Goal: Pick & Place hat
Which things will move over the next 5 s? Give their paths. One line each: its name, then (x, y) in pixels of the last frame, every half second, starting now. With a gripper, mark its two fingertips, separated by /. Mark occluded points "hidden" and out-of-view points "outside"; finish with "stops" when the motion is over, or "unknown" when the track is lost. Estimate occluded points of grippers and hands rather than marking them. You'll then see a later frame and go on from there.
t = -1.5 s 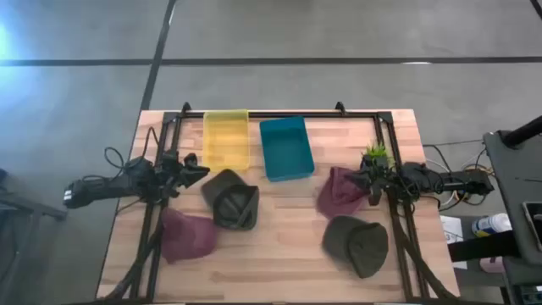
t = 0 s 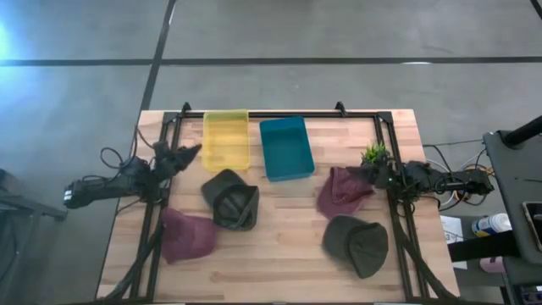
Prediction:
dark grey baseball cap: (231, 201) (231, 201) (232, 201) (232, 201) (237, 204) (242, 200) (251, 172) (259, 144) (269, 123) (286, 130) (298, 131)
robot's left gripper: (204, 146)/(203, 146) (204, 142)/(204, 142) (198, 174)/(199, 174) (197, 198)/(205, 197) (218, 195)/(223, 192) (223, 194)/(223, 194) (236, 167)/(236, 167) (250, 140)/(250, 140) (240, 101)/(240, 102) (263, 111)/(263, 111) (282, 125)/(282, 126)
robot's right gripper: (346, 168)/(346, 168) (354, 151)/(354, 151) (349, 158)/(349, 157) (342, 166)/(341, 167) (340, 168)/(340, 168) (339, 167)/(339, 167) (335, 178)/(335, 178) (318, 179)/(318, 179) (305, 165)/(305, 165) (305, 151)/(305, 151) (302, 141)/(302, 141)

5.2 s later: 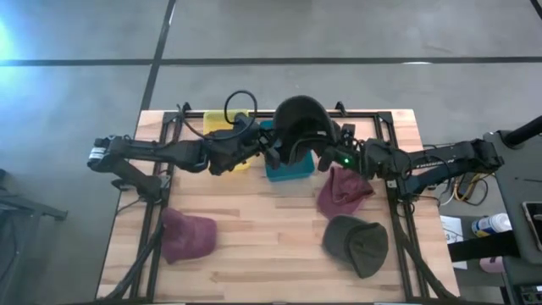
dark grey baseball cap: (302, 129) (300, 134) (299, 140) (297, 145) (294, 158) (295, 169) (297, 177) (296, 184) (290, 196) (286, 203) (286, 208)
robot's left gripper: (285, 130)/(285, 130) (284, 141)/(285, 141) (280, 147)/(280, 147) (278, 151)/(278, 151) (277, 162)/(277, 162) (276, 164)/(276, 164) (280, 179)/(280, 179) (280, 182)/(280, 182) (270, 199)/(270, 199) (268, 209)/(268, 209) (268, 214)/(268, 213)
robot's right gripper: (304, 133)/(304, 133) (311, 127)/(311, 127) (310, 132)/(310, 132) (302, 149)/(307, 144) (310, 161)/(317, 153) (321, 187)/(326, 176) (322, 186)/(329, 176) (332, 217)/(336, 200) (329, 240)/(331, 225) (304, 235)/(304, 227) (284, 228)/(284, 226)

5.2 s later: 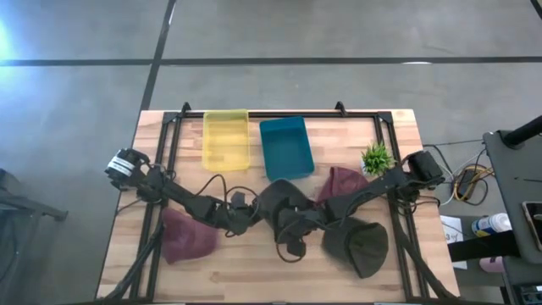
dark grey baseball cap: (286, 209) (286, 212) (284, 210) (284, 213) (283, 212) (283, 211) (283, 209) (286, 206) (290, 202) (296, 202) (299, 202)
robot's left gripper: (269, 214)/(269, 214) (267, 224)/(267, 224) (266, 221)/(266, 221) (265, 219)/(265, 219) (263, 217)/(264, 216) (264, 216)/(264, 216) (265, 214)/(265, 213) (265, 209)/(265, 209) (274, 207)/(274, 207) (279, 207)/(280, 206) (282, 208)/(283, 208)
robot's right gripper: (280, 231)/(280, 230) (280, 227)/(280, 224) (279, 231)/(279, 221) (282, 229)/(281, 216) (307, 228)/(306, 214) (315, 219)/(317, 205) (312, 174)/(316, 162) (317, 183)/(319, 170) (320, 206)/(320, 195) (310, 197)/(310, 187) (308, 193)/(308, 188)

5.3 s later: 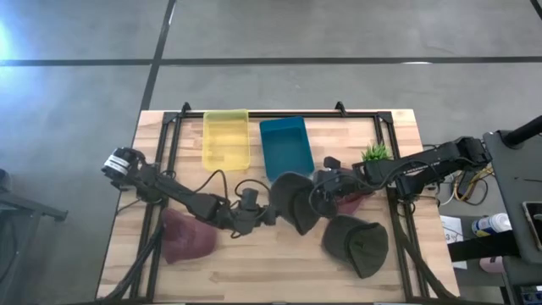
dark grey baseball cap: (298, 202) (309, 191) (321, 167) (327, 148) (326, 147) (324, 153) (318, 173) (313, 194) (310, 208) stops
robot's left gripper: (278, 213)/(282, 213) (259, 199)/(263, 201) (265, 184)/(269, 182) (279, 161)/(281, 158) (282, 156)/(284, 155) (273, 151)/(275, 156) (260, 140)/(260, 148) (266, 180)/(264, 187) (279, 191)/(277, 198) (282, 196)/(280, 203) (286, 209)/(284, 216)
robot's right gripper: (311, 190)/(311, 189) (315, 189)/(315, 188) (319, 158)/(319, 157) (329, 146)/(329, 145) (332, 141)/(333, 141) (324, 145)/(324, 145) (308, 183)/(308, 183) (314, 194)/(314, 194) (317, 200)/(317, 200) (321, 203)/(321, 203) (320, 198)/(320, 198)

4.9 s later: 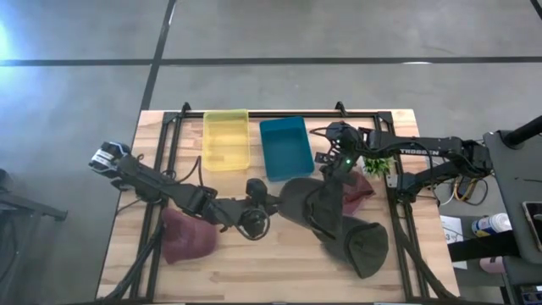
dark grey baseball cap: (313, 208) (310, 213) (307, 209) (305, 204) (298, 187) (285, 161) (266, 146) (230, 133) (212, 120) (217, 122) (221, 125)
robot's left gripper: (284, 202)/(282, 208) (291, 207)/(289, 214) (289, 209)/(289, 209) (286, 209)/(286, 210) (275, 201)/(275, 201) (270, 175)/(270, 175) (260, 156)/(261, 156) (229, 152)/(229, 151) (218, 135)/(218, 135) (224, 138)/(224, 138) (224, 140)/(224, 139)
robot's right gripper: (320, 199)/(320, 199) (316, 207)/(316, 207) (309, 202)/(309, 202) (309, 197)/(308, 195) (320, 178)/(320, 172) (343, 149)/(346, 141) (346, 148)/(351, 141) stops

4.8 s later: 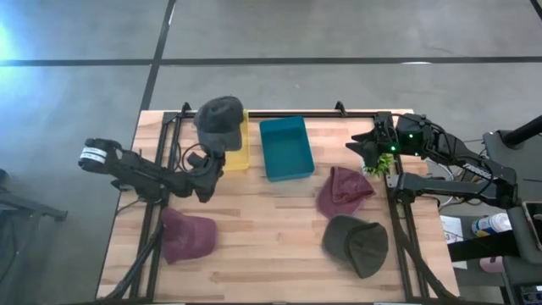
dark grey baseball cap: (219, 124) (223, 128) (218, 131) (218, 132) (221, 136) stops
robot's left gripper: (224, 139)/(224, 138) (225, 141)/(225, 139) (226, 144)/(226, 142) (225, 147)/(225, 145) (225, 148)/(226, 147) (233, 158)/(234, 152) (229, 159)/(229, 155) (224, 145)/(225, 141) (233, 158)/(236, 153) (241, 179)/(244, 175) (197, 148)/(204, 146)
robot's right gripper: (346, 145)/(351, 139) (346, 145)/(351, 138) (346, 145)/(351, 138) (346, 145)/(351, 138) (346, 145)/(351, 138) (346, 146)/(350, 140) (345, 149)/(349, 142) (314, 161)/(316, 156) (296, 165)/(299, 161) stops

